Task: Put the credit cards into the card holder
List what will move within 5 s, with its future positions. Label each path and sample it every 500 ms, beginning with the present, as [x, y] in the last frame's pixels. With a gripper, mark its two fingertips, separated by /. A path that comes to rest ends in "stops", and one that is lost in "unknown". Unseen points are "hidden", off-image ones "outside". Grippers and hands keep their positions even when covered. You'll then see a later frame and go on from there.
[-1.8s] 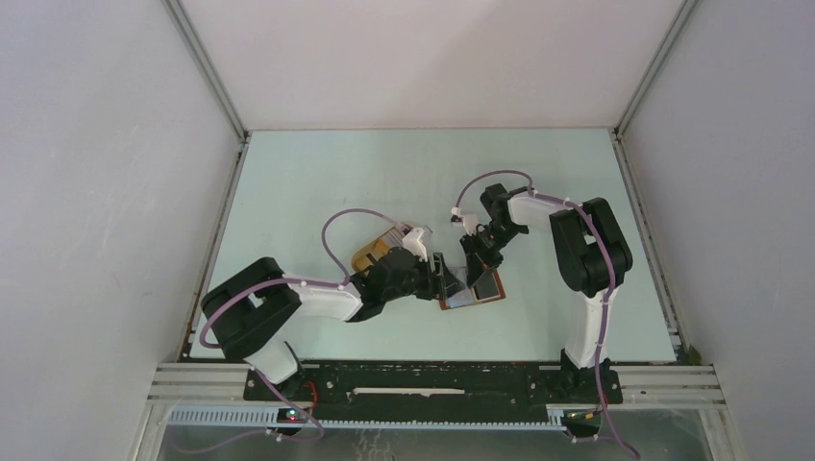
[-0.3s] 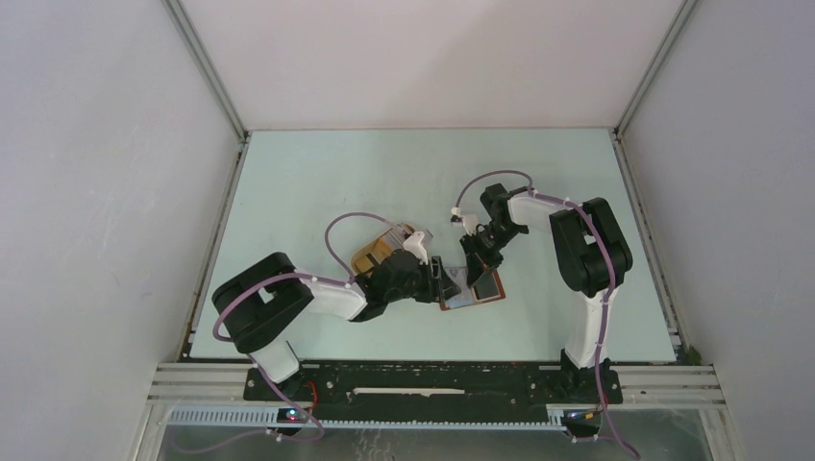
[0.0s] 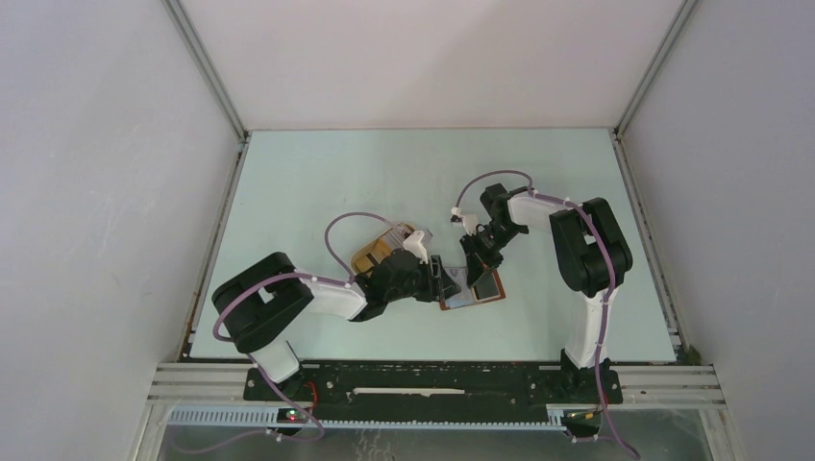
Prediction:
robot's left gripper: [447, 287]/[459, 288] [447, 283]/[460, 284] [446, 285]/[459, 286] [446, 287]/[458, 288] [451, 287]/[459, 287] [450, 286]/[457, 287] [452, 286]/[454, 286] [461, 279]/[468, 279] [483, 276]/[492, 276] [440, 233]/[456, 240] [388, 230]/[421, 233]
robot's right gripper: [470, 285]/[470, 285] [469, 285]/[470, 285] [469, 285]/[470, 285] [469, 285]/[470, 285] [469, 285]/[470, 285] [472, 273]/[475, 272] [485, 250]/[487, 247] [487, 249]/[488, 245] [498, 240]/[500, 236] [503, 248]/[516, 216] [473, 250]/[482, 227]

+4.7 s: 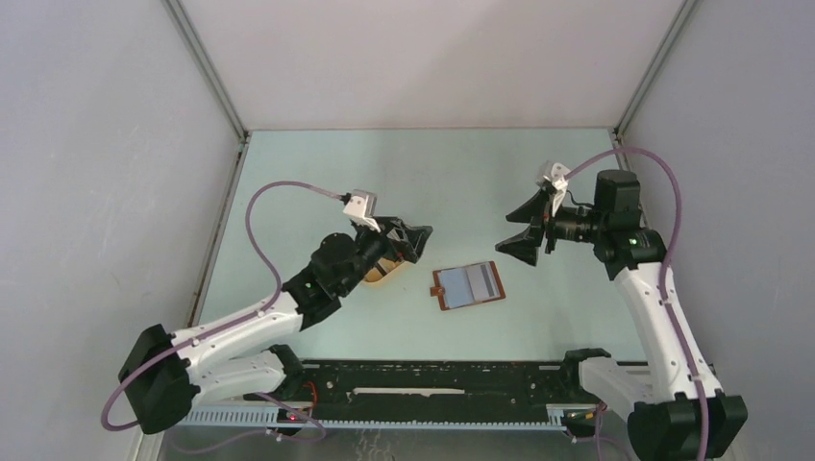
robot's left gripper: [399, 218]/[429, 227] [376, 237]/[407, 234] [363, 243]/[387, 232] stops
robot's right gripper: [495, 245]/[505, 218] [439, 224]/[447, 212] [402, 223]/[411, 218] [406, 234]/[416, 229] [404, 238]/[415, 233] [400, 244]/[412, 239] [400, 243]/[410, 240] [402, 240]/[411, 238] [407, 237]/[414, 235] stops

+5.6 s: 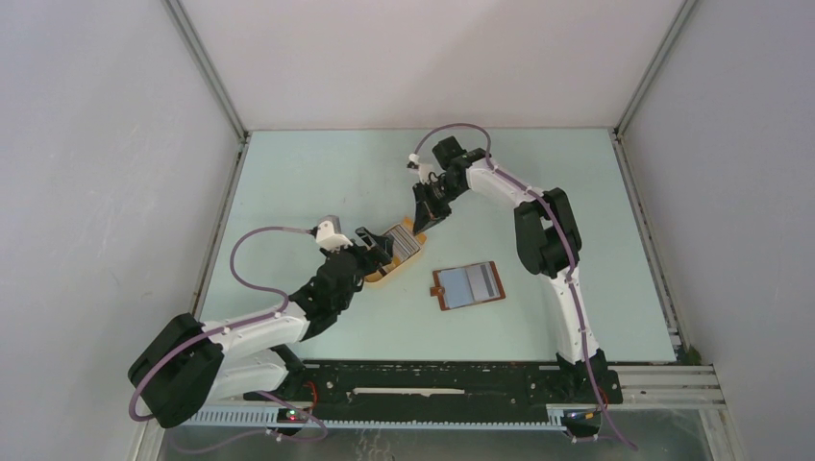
orange credit card: [414, 229] [416, 228] [445, 234] [475, 239] [475, 251] [467, 264] [460, 274] [457, 287] stops
robot's left gripper: [366, 246]/[390, 236] [366, 246]/[390, 236] [372, 242]/[396, 236] [419, 251]/[436, 274] [446, 272]/[457, 301] [461, 269]/[465, 280] [461, 276]/[461, 276] [458, 293]/[458, 293] [453, 300]/[453, 300] [454, 300]/[454, 300] [448, 286]/[452, 295]
robot's right gripper: [416, 232]/[416, 232] [419, 228]/[419, 228] [431, 219]/[431, 219] [476, 233]/[476, 233] [479, 263]/[479, 263] [469, 269]/[469, 269] [471, 280]/[468, 261] [470, 279]/[469, 261] [464, 285]/[463, 273] [461, 284]/[461, 282] [464, 279]/[464, 279]

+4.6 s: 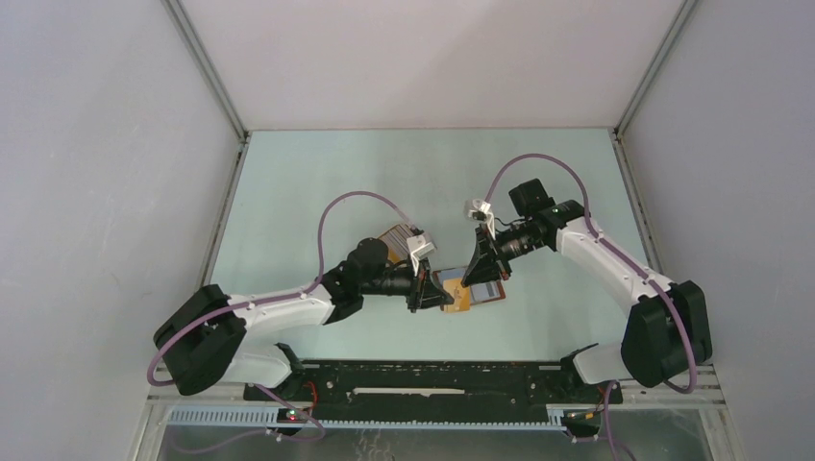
orange credit card: [456, 294] [462, 286] [477, 268] [478, 267] [477, 269] [470, 284] [471, 293] [471, 297] [471, 299] [457, 295] [456, 283]
robot's left gripper: [454, 300]/[454, 300] [437, 277]/[444, 291] [414, 265]/[430, 295] [443, 264]/[453, 288] [446, 263]/[455, 281] [454, 270]/[458, 282] [461, 279]/[462, 285] [465, 283]/[465, 286] [468, 287]/[468, 287] [451, 285]/[451, 285] [445, 269]/[445, 269]
robot's right gripper: [461, 283]/[461, 283] [469, 273]/[469, 273] [484, 257]/[484, 257] [489, 249]/[489, 249] [486, 255]/[486, 255] [474, 272]/[474, 272] [472, 280]/[472, 280] [472, 283]/[472, 283] [472, 284]/[472, 284] [486, 269]/[488, 256] [491, 267]/[491, 266]

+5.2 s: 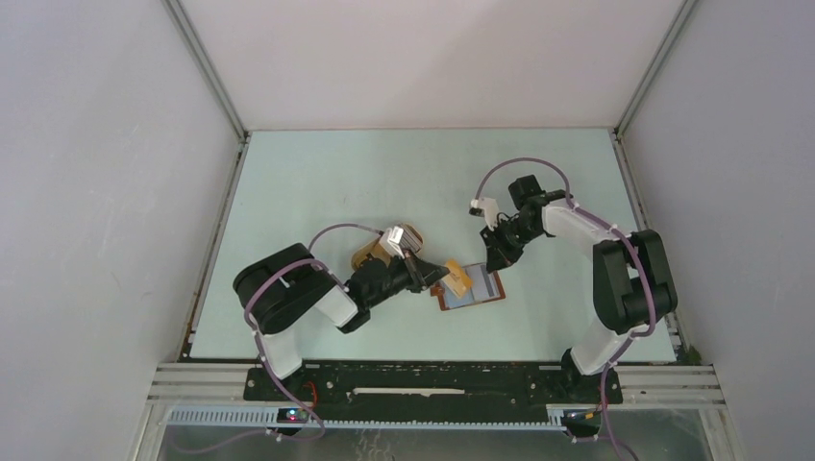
orange credit card: [456, 278] [457, 281] [460, 285] [462, 283] [465, 287] [467, 288] [471, 287] [472, 285] [475, 285] stops
robot's left gripper: [448, 269]/[448, 269] [450, 272]/[450, 272] [450, 276]/[450, 276] [453, 274]/[453, 274] [459, 277]/[459, 277] [460, 279]/[460, 279] [463, 276]/[463, 276] stops
robot's right gripper: [488, 270]/[488, 270] [490, 277]/[491, 276] [491, 279]/[491, 278] [490, 280]/[491, 279] [490, 280]/[491, 279] [490, 280]/[491, 279] [487, 280]/[488, 278] [483, 278]/[484, 277] [472, 276]/[473, 274] [454, 295]/[453, 294] [451, 283]/[451, 283]

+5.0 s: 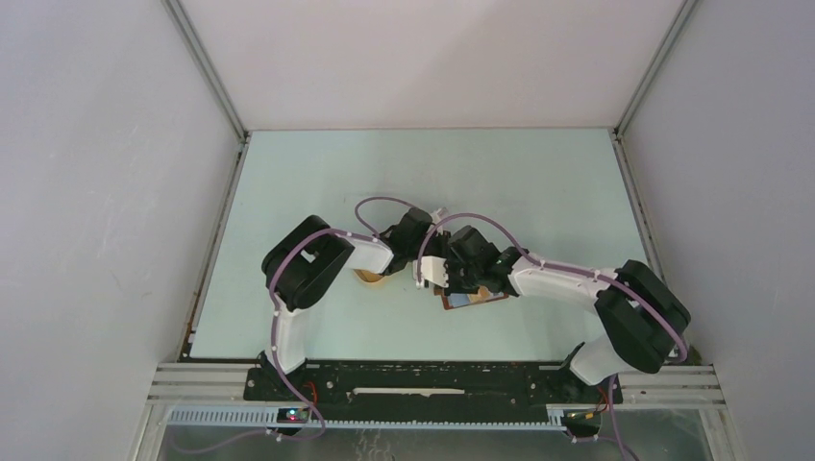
robot's left gripper: [466, 275]/[468, 275] [466, 275]/[469, 274] [466, 275]/[471, 273] [466, 274]/[472, 272] [466, 273]/[473, 271] [448, 261]/[455, 262] [379, 229]/[404, 240] [368, 239]/[396, 240] [371, 251]/[399, 242] [375, 244]/[399, 233] [374, 253]/[395, 241]
robot's right gripper: [451, 283]/[451, 283] [456, 282]/[456, 282] [462, 282]/[462, 282] [471, 279]/[471, 279] [481, 275]/[481, 275] [478, 268]/[479, 263] [486, 251]/[497, 220] [488, 254]/[499, 228] stops

